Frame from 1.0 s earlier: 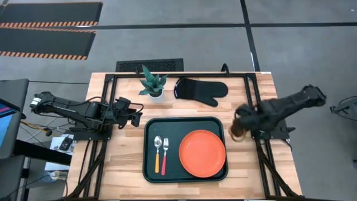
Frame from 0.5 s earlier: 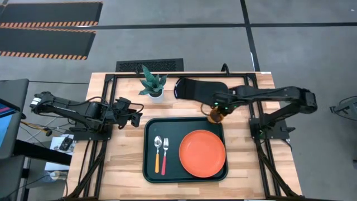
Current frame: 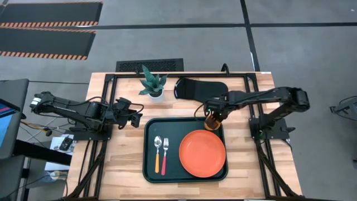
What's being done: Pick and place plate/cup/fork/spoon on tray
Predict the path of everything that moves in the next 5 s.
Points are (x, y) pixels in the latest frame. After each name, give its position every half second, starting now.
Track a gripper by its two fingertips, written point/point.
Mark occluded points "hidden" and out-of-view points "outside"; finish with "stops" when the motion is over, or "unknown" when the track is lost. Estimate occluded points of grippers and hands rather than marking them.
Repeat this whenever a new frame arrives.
robot's left gripper: (137, 112)/(142, 114) (137, 111)/(142, 114) (137, 111)/(142, 114) (137, 111)/(142, 114) (139, 112)/(144, 115) (146, 112)/(145, 116) (121, 97)/(118, 104) (120, 102)/(117, 108) (134, 113)/(132, 119) (137, 113)/(136, 118) (138, 113)/(138, 117)
robot's right gripper: (216, 119)/(216, 119) (216, 122)/(216, 122) (216, 118)/(217, 118) (215, 119)/(218, 116) (213, 112)/(217, 108) (228, 99)/(230, 94) (232, 105)/(231, 99) (246, 99)/(246, 93) (228, 107)/(229, 102) (227, 105)/(228, 101) (226, 105)/(228, 101)

